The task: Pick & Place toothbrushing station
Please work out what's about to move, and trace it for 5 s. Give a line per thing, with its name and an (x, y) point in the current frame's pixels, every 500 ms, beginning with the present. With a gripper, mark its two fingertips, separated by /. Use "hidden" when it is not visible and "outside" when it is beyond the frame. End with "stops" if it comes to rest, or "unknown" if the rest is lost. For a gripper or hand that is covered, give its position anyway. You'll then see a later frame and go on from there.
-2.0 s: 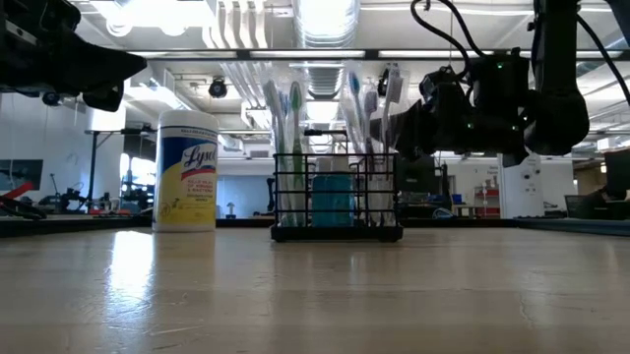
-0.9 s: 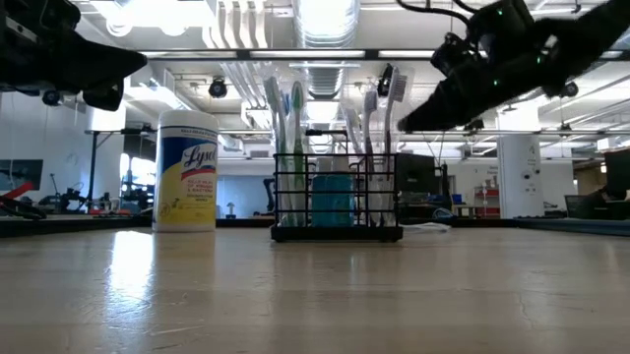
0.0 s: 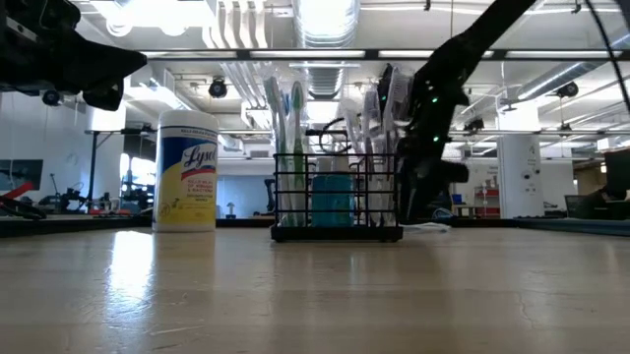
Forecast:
blue toothbrush in clear wrapper: (407, 226) (408, 226) (395, 156) (381, 87) (374, 14) (336, 2) (300, 2) (286, 2) (288, 2) (272, 24) (251, 52)
robot's left gripper: (143, 67)/(142, 66) (143, 72)/(141, 71) (143, 69)/(142, 68) (144, 65)/(143, 65) (167, 37)/(167, 37) outside outside outside outside outside (218, 29)/(218, 28)
robot's right gripper: (408, 218)/(400, 214) (413, 243)/(406, 241) (402, 208)/(402, 208) (380, 98)/(380, 98) (370, 8)/(369, 8) outside outside outside outside outside outside

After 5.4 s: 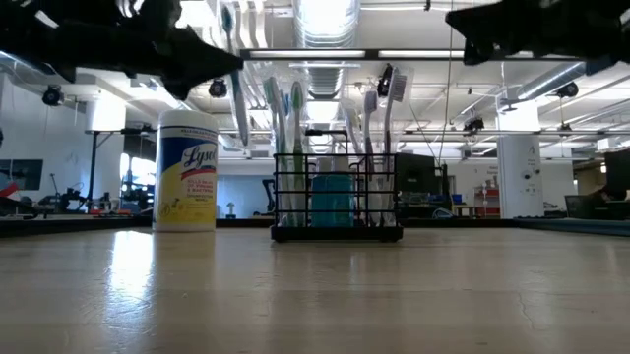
blue toothbrush in clear wrapper: (234, 75) (266, 81) (284, 101) (298, 151) (300, 156) stops
robot's left gripper: (239, 58)/(239, 56) (272, 56)/(272, 54) (288, 87)/(288, 85) (297, 125)/(297, 124) (298, 127)/(299, 126) (290, 98)/(291, 91) (268, 46)/(266, 37) (296, 55)/(296, 49) (297, 75)/(297, 73) (283, 46)/(282, 45) (205, 43)/(205, 43)
robot's right gripper: (445, 14)/(445, 14) (450, 56)/(450, 56) (449, 62)/(449, 62) stops

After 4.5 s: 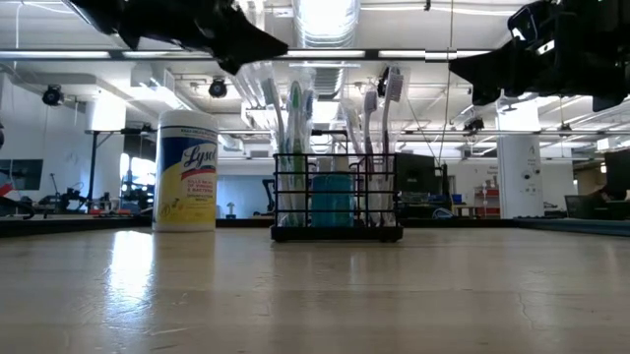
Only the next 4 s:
robot's left gripper: (283, 46)/(282, 45) (205, 43)/(205, 43) (176, 50)/(176, 50) (161, 50)/(161, 50) (155, 53)/(155, 53) (141, 58)/(141, 58) (147, 75)/(147, 75) (151, 74)/(151, 74) (159, 82)/(158, 81)
robot's right gripper: (448, 65)/(448, 65) (449, 64)/(449, 64) (454, 61)/(454, 61) (458, 84)/(458, 84) (472, 85)/(472, 85) (496, 56)/(496, 56) (498, 61)/(498, 61) (494, 70)/(494, 70) (494, 70)/(494, 70)

